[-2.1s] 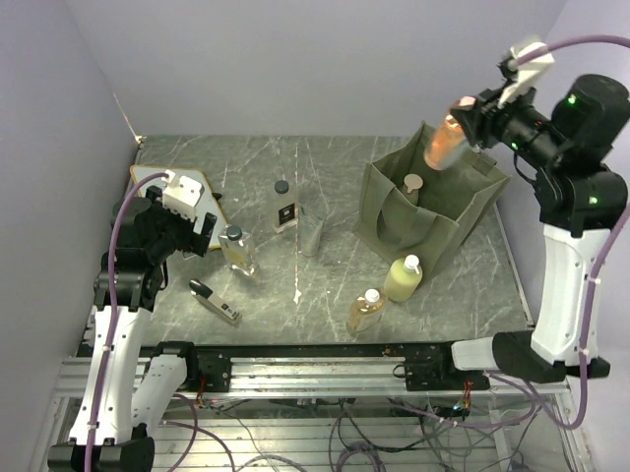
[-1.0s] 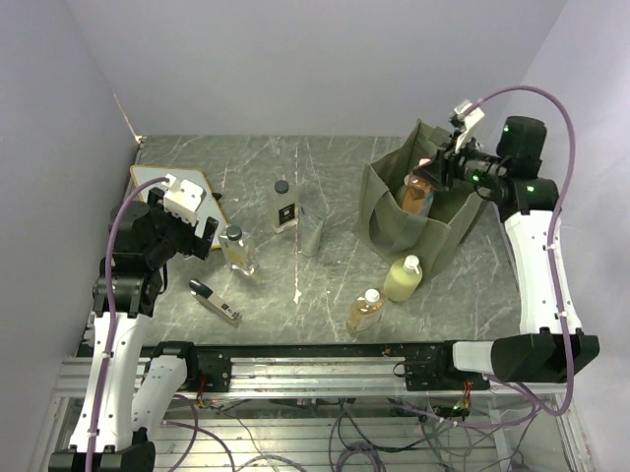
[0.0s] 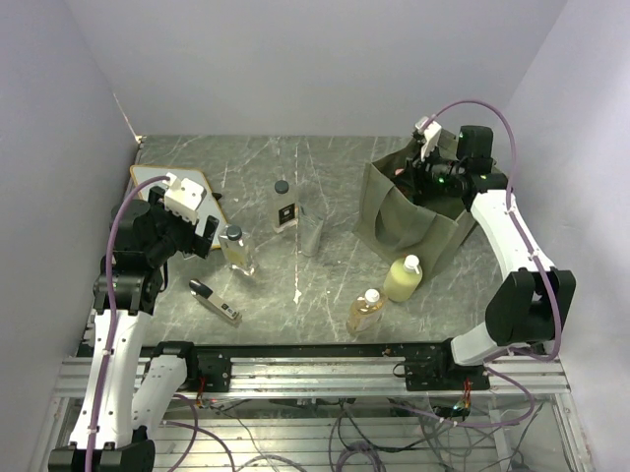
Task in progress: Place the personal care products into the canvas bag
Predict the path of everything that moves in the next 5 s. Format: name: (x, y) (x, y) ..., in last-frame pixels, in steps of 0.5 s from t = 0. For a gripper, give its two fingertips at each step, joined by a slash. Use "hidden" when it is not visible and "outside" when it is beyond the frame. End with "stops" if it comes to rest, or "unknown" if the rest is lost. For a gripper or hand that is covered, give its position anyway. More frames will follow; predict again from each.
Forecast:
orange bottle with pink cap: (402, 197) (402, 204) (406, 214) (409, 221) (409, 221) (406, 218) (406, 218) (406, 218) hidden hidden (406, 218)
clear bottle with yellow label and dark cap: (238, 251) (238, 251) (238, 251) (238, 251) (238, 251) (238, 251) (239, 251) (248, 256) (270, 268) (288, 271) (288, 275)
left gripper: (205, 256)/(216, 219) (206, 258)/(217, 221) (207, 260)/(218, 224) (208, 262)/(219, 226) (208, 264)/(221, 229) (202, 266)/(225, 238) (206, 261)/(231, 240) (233, 257)/(247, 238) (259, 267)/(268, 249) (280, 269)/(284, 251) (277, 279)/(285, 259)
right gripper: (401, 186)/(398, 174) (403, 193)/(399, 179) (408, 200)/(399, 183) (410, 201)/(398, 181) (410, 193)/(400, 174) (418, 182)/(409, 157) (424, 190)/(412, 162) (414, 205)/(401, 179) (378, 215)/(380, 184) (344, 236)/(350, 202) (320, 264)/(322, 232)

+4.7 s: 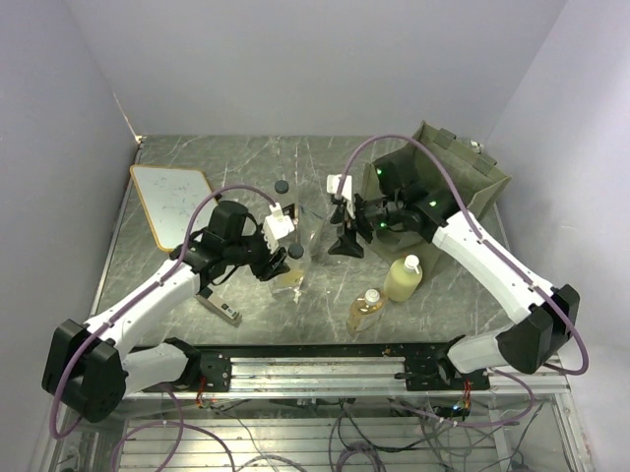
clear bottle with yellow label and dark cap: (290, 271) (285, 279) (284, 281) (282, 283) (281, 284) (281, 284) (281, 284) (281, 285) (284, 274) (304, 218) (366, 168)
left gripper: (282, 270)/(286, 252) (273, 287)/(284, 266) (256, 293)/(272, 273) (240, 298)/(259, 280) (222, 296)/(246, 276) (216, 283)/(237, 259) (210, 270)/(229, 243) (210, 271)/(229, 243) (209, 270)/(228, 241) (208, 265)/(227, 235) (208, 262)/(226, 230)
right gripper: (331, 252)/(334, 218) (310, 276)/(311, 246) (304, 282)/(307, 251) (298, 288)/(302, 255) (291, 291)/(297, 259) (284, 292)/(287, 261) (277, 293)/(278, 263) (275, 291)/(274, 264) (277, 281)/(276, 256) (300, 228)/(305, 200) (366, 180)/(371, 147)

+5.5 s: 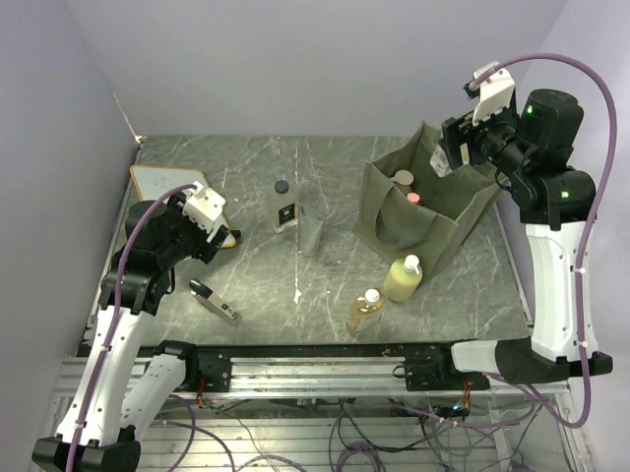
clear bottle with yellow label and dark cap: (451, 152) (447, 179) (438, 195) (431, 202) (428, 202) (427, 206) (428, 210) stops
left gripper: (208, 262)/(226, 230) (210, 263)/(229, 233) (213, 266)/(233, 237) (216, 269)/(235, 241) (216, 272)/(235, 245) (217, 274)/(236, 247) (217, 275)/(237, 248) stops
right gripper: (454, 166)/(448, 128) (452, 182)/(442, 159) (446, 195)/(433, 180) (438, 201)/(426, 186) (435, 201)/(422, 186) (435, 204)/(422, 190) (437, 206)/(424, 195) (437, 206)/(423, 195) (436, 206)/(420, 190) (435, 206)/(417, 186) (443, 193)/(423, 169)

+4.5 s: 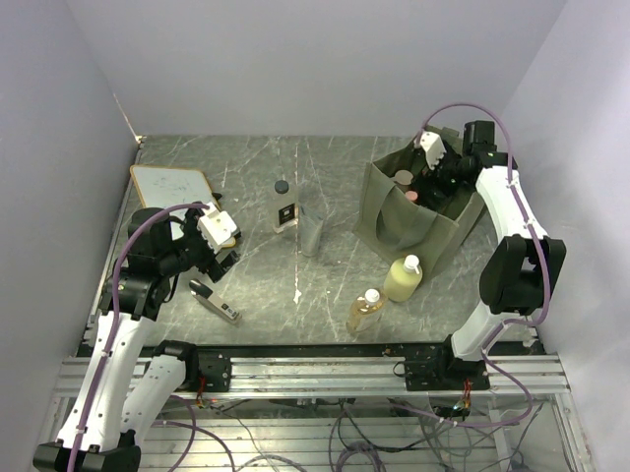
amber bottle with white cap: (365, 312) (365, 312) (365, 312) (365, 312) (365, 312) (364, 312) (363, 310) (357, 278) (373, 213) (411, 176) (447, 172)
left gripper: (216, 280)/(237, 255) (216, 279)/(237, 253) (215, 273)/(235, 245) stops
right gripper: (435, 206)/(417, 186) (443, 193)/(424, 169) (435, 184)/(423, 158) (382, 254)/(382, 224) (365, 307)/(364, 275) (361, 316)/(361, 291) (359, 310)/(361, 291) (359, 282)/(361, 263) (382, 223)/(386, 203) (420, 186)/(419, 163) (454, 180)/(439, 152)

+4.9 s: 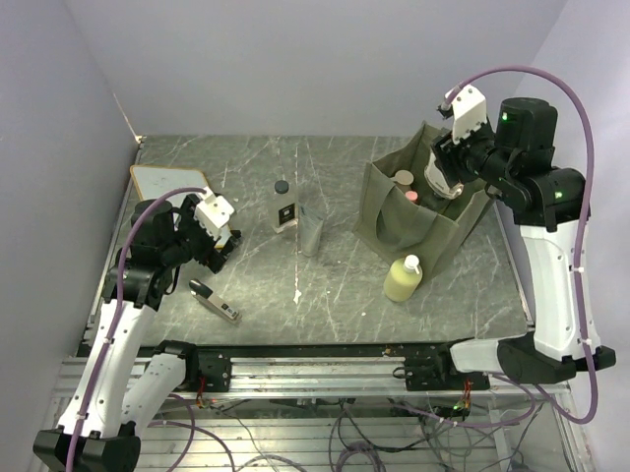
clear bottle with yellow label and dark cap: (431, 210) (431, 210) (429, 208) (427, 205) (427, 205) (428, 205) (422, 203) stops
amber bottle with white cap: (445, 172) (460, 175) (460, 184) (458, 191) (456, 198) (454, 204) (448, 203) (447, 201) (444, 209) (441, 216) (441, 219)
right gripper: (452, 180)/(437, 152) (468, 177)/(455, 150) (472, 184)/(458, 161) (471, 190)/(456, 169) (467, 198)/(453, 176) (463, 205)/(449, 182) (454, 203)/(440, 182) (452, 198)/(437, 177) (452, 207)/(436, 187) (451, 214)/(434, 196) (451, 217)/(433, 200)

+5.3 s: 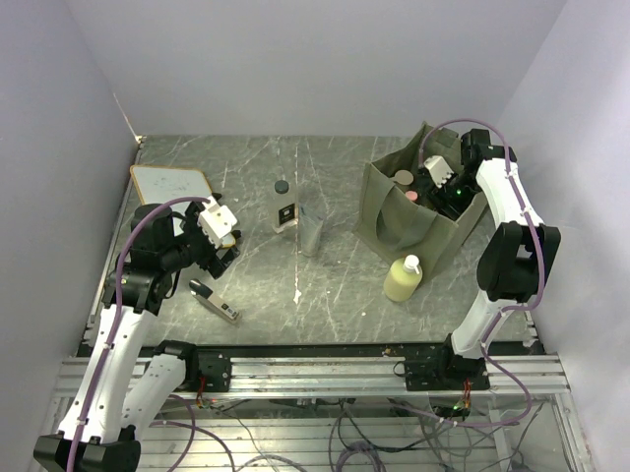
clear bottle with black label: (283, 206) (283, 206) (283, 206) (283, 206) (283, 206) (283, 206) (283, 206) (283, 206) (280, 210) (275, 213) (271, 216)
left gripper: (217, 276)/(237, 250) (217, 276)/(237, 250) (217, 276)/(237, 249) (217, 271)/(237, 241) (217, 257)/(237, 225) (221, 244)/(241, 210) (247, 231)/(264, 199) (272, 218)/(287, 188) (270, 219)/(284, 190) (267, 220)/(280, 194) (263, 222)/(276, 198)
right gripper: (451, 217)/(432, 200) (456, 212)/(432, 196) (460, 205)/(436, 183) (467, 187)/(443, 161) (433, 181)/(412, 152) (405, 179)/(385, 149) (408, 199)/(386, 173) (410, 218)/(387, 196) (413, 220)/(390, 200) (415, 221)/(393, 201) (417, 221)/(395, 203)

